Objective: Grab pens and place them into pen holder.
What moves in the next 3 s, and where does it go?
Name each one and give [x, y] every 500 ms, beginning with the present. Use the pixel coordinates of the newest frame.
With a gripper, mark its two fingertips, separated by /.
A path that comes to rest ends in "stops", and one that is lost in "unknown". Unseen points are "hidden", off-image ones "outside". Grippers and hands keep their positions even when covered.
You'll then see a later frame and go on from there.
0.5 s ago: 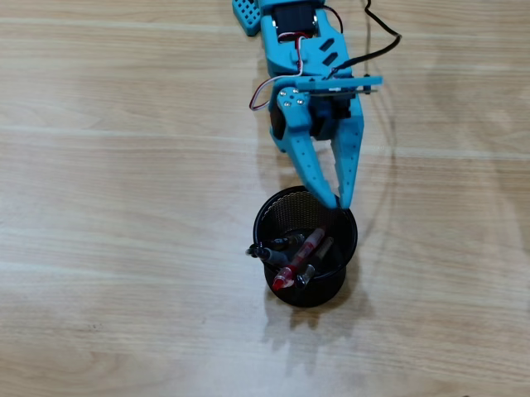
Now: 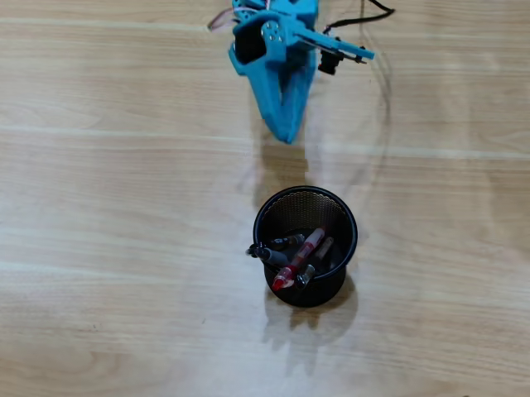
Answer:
blue robot gripper: [284, 141]/[290, 144] [273, 121]/[276, 122] [267, 107]/[268, 106] [269, 102]/[271, 101] stops

